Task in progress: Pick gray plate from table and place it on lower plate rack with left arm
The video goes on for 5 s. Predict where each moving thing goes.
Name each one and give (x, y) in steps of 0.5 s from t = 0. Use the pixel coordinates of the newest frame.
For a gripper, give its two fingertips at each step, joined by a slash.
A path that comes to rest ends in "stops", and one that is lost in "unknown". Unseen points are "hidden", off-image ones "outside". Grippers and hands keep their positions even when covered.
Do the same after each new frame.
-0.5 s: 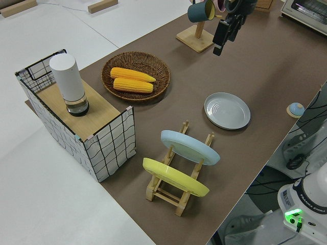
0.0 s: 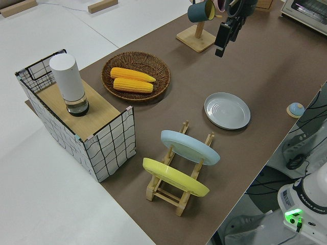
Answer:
gray plate: (227, 111) (227, 111) (227, 111) (227, 111) (227, 111) (227, 111) (227, 110) (224, 106) (219, 100) (215, 95) (208, 99)
robot gripper: (218, 56)/(232, 41) (217, 62)/(231, 47) (215, 67)/(229, 52) (213, 85)/(225, 71) (212, 105)/(221, 92) (210, 124)/(217, 113) (211, 124)/(214, 119) (210, 117)/(212, 114) (208, 108)/(210, 105) (206, 99)/(208, 96) (203, 97)/(205, 95)

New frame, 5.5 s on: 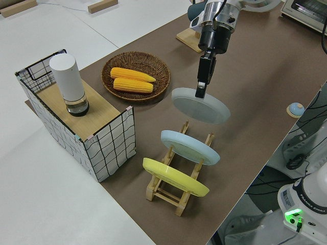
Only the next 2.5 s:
gray plate: (201, 106) (198, 117) (200, 122) (201, 125) stops
robot gripper: (199, 97)/(201, 95) (202, 108)/(203, 106) (203, 110)/(207, 103) (207, 102)/(213, 91) (216, 76)/(224, 65) (225, 50)/(235, 39)

